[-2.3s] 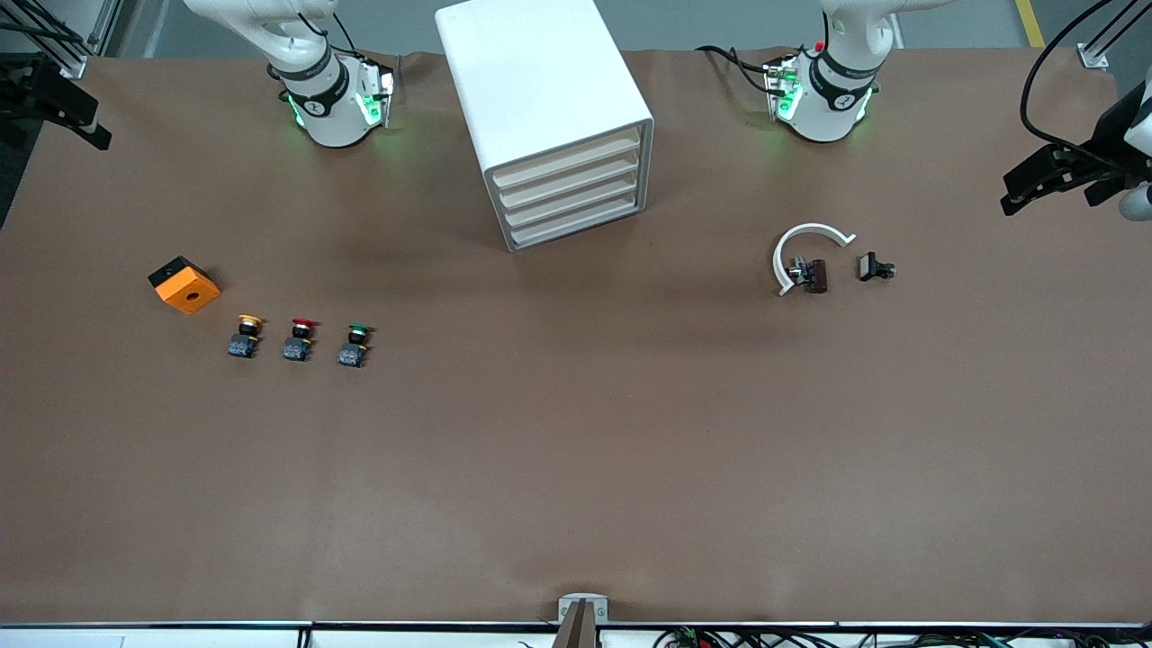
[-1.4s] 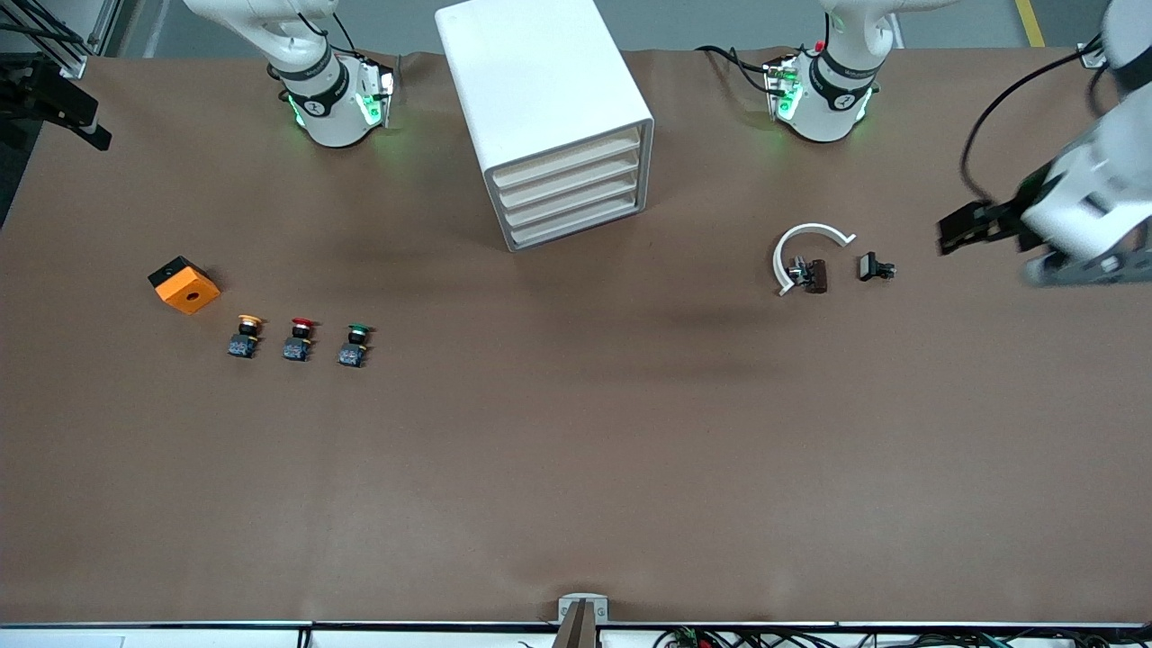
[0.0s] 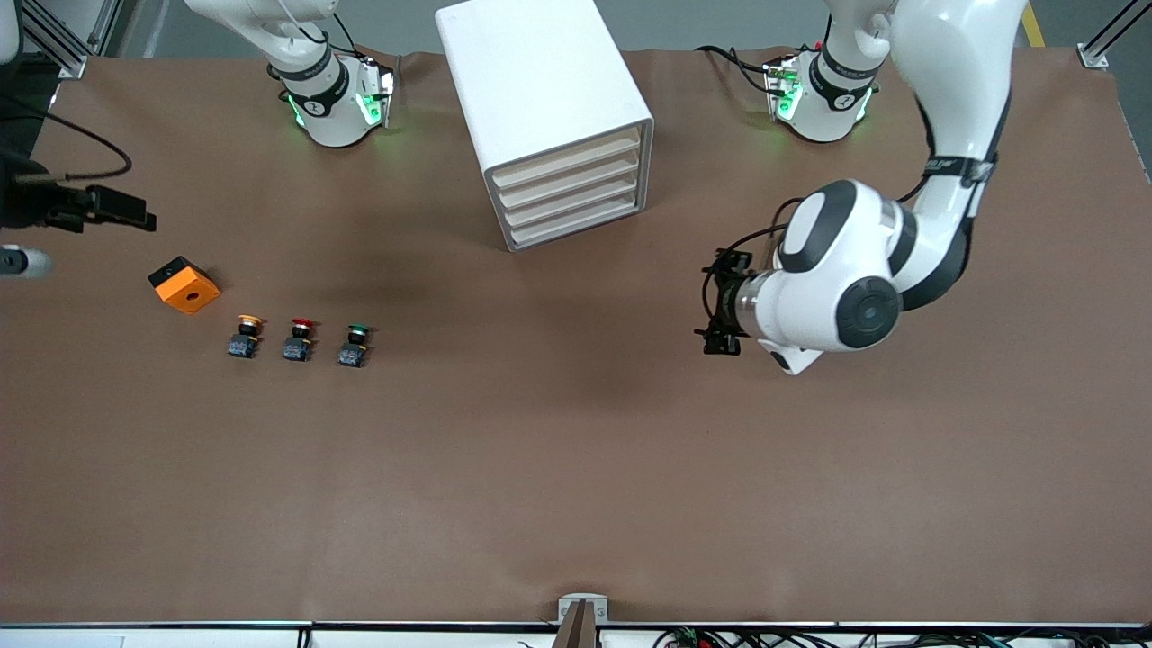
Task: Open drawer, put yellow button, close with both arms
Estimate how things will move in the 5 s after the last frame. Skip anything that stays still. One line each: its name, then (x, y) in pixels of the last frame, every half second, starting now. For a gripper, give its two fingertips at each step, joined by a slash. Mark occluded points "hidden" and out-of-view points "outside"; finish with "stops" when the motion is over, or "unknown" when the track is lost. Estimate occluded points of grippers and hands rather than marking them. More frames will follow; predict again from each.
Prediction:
yellow push button: (245, 337) (245, 337) (245, 337) (245, 337) (245, 337) (245, 337) (245, 337) (244, 337) (228, 335) (216, 305) (286, 253)
white cabinet drawer: (554, 110) (554, 110) (554, 110) (554, 110) (554, 110) (554, 110) (554, 110) (554, 110) (559, 125) (570, 156) (577, 176)
robot's left gripper: (699, 328)/(705, 273) (667, 300)/(655, 249) (618, 269)/(607, 222) (595, 231)/(588, 190) (584, 215)/(579, 184) (574, 199)/(570, 173) (562, 181)/(559, 159) (555, 164)/(554, 155) (557, 164)/(556, 161) (573, 197)/(573, 193) (579, 215)/(578, 211)
robot's right gripper: (86, 226)/(153, 225) (64, 267)/(129, 272) (114, 299)/(164, 310) (165, 320)/(212, 328) (184, 330)/(230, 336) (205, 332)/(248, 339) (217, 329)/(259, 337) (236, 332)/(261, 336) (234, 330)/(252, 334) (199, 298)/(219, 307) (282, 242)/(300, 258)

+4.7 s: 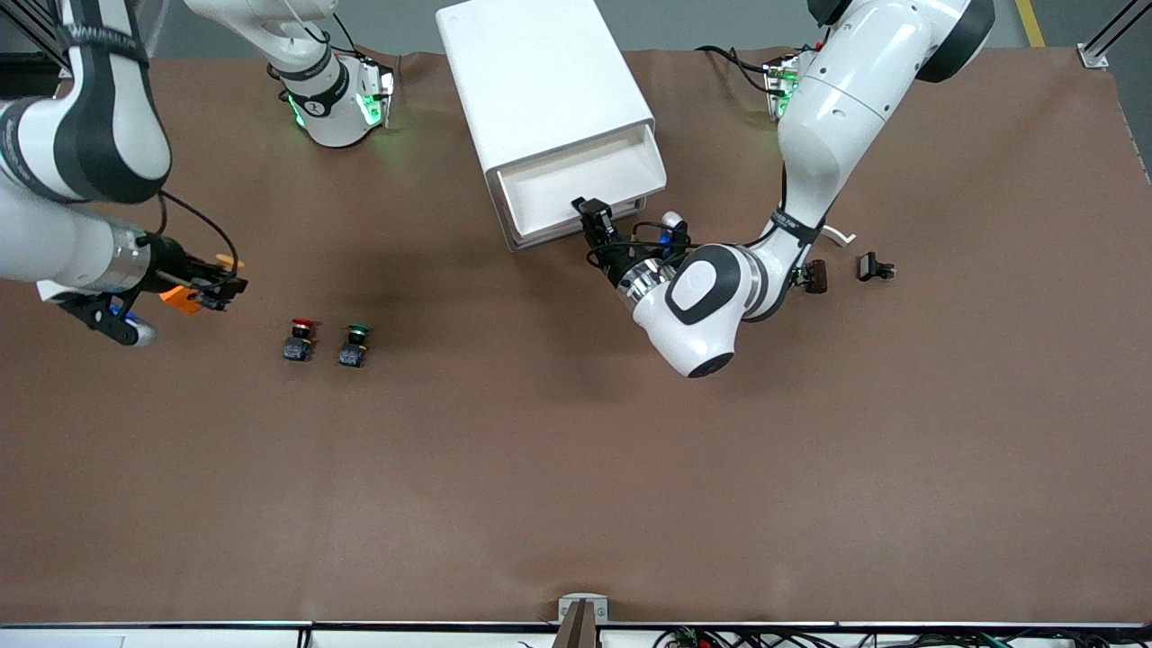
yellow push button: (220, 283) (332, 232) (434, 184) (535, 178) (583, 188) (603, 197) (612, 203) (620, 209) stops
white cabinet drawer: (574, 166) (579, 183) (580, 190) stops
robot's left gripper: (575, 203)/(574, 199) (580, 221)/(579, 217) (579, 247)/(576, 229) (622, 303)/(618, 256) (710, 340)/(722, 279) (809, 359)/(838, 303) (797, 354)/(850, 323) (737, 341)/(791, 324) (689, 307)/(742, 295) (657, 285)/(708, 270) (628, 267)/(677, 251)
robot's right gripper: (223, 274)/(243, 285) (335, 222)/(351, 241) (441, 174)/(453, 196) (547, 167)/(555, 189) (596, 183)/(602, 204) (613, 194)/(617, 215) (624, 197)/(628, 218) (626, 181)/(637, 227) (615, 173)/(643, 216) (557, 193)/(602, 225) (481, 231)/(540, 243)

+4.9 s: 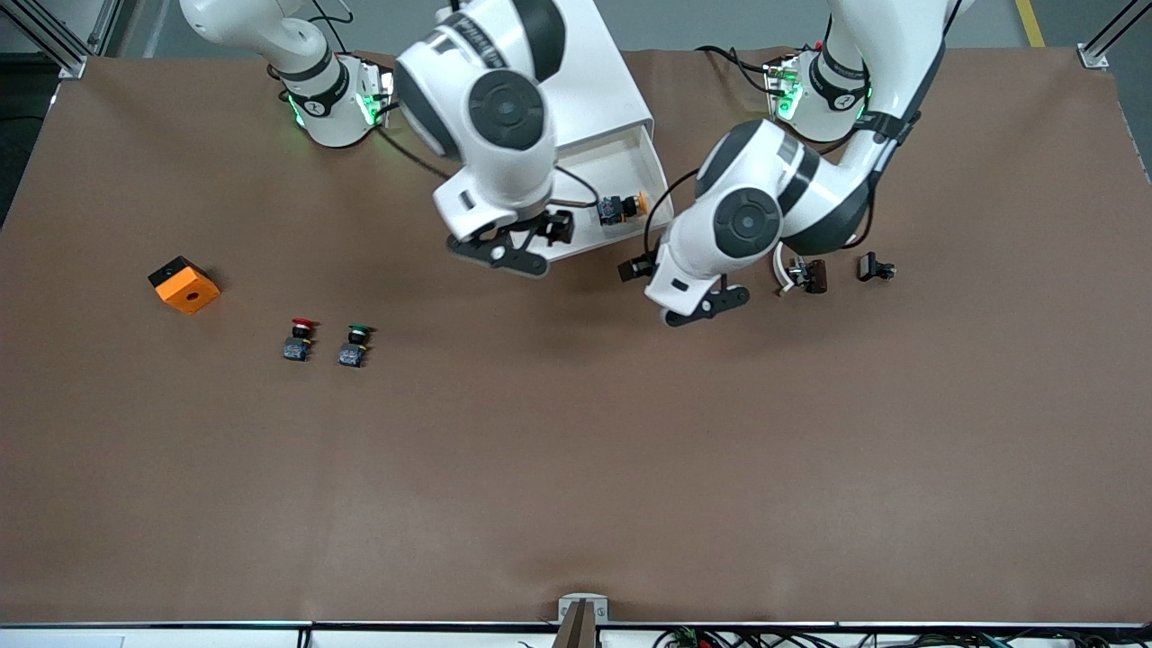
white cabinet drawer: (581, 194) (581, 194) (572, 167) (562, 140) (554, 110) stops
robot's left gripper: (633, 271)/(682, 255) (609, 251)/(658, 235) (589, 227)/(638, 214) (572, 199)/(621, 190) (559, 179)/(608, 173) (562, 198)/(612, 188) (687, 310)/(737, 286) (851, 348)/(904, 319) (926, 329)/(986, 301) (1013, 273)/(1086, 254) (998, 211)/(1071, 196)
robot's right gripper: (492, 224)/(550, 238) (376, 269)/(440, 269) (224, 299)/(292, 295) (109, 283)/(176, 281) (88, 268)/(157, 266) (73, 261)/(146, 259) (73, 228)/(148, 225) (66, 204)/(142, 211) (44, 212)/(123, 213) (28, 197)/(108, 195) (21, 205)/(101, 198)

